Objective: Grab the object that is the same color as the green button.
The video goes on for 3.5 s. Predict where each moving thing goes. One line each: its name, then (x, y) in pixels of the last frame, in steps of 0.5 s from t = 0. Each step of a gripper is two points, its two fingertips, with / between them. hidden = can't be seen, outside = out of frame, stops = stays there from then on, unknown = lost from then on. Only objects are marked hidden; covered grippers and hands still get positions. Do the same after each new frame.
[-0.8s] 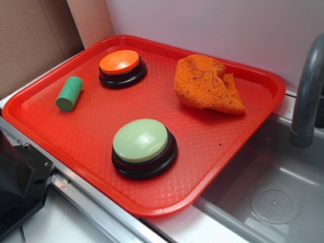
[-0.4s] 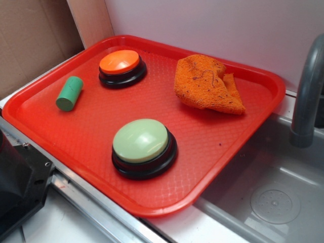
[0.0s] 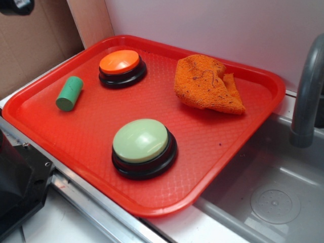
green cylinder: (70, 94) (70, 94) (70, 94) (70, 94) (69, 94) (66, 91) (65, 73) (77, 56)
robot's right gripper: outside/(27, 12) (21, 41)/(57, 37) (40, 71)/(76, 66) (49, 88)/(83, 82) (61, 101)/(92, 94) (65, 102)/(88, 97) (62, 78)/(86, 75) (85, 61)/(108, 61)

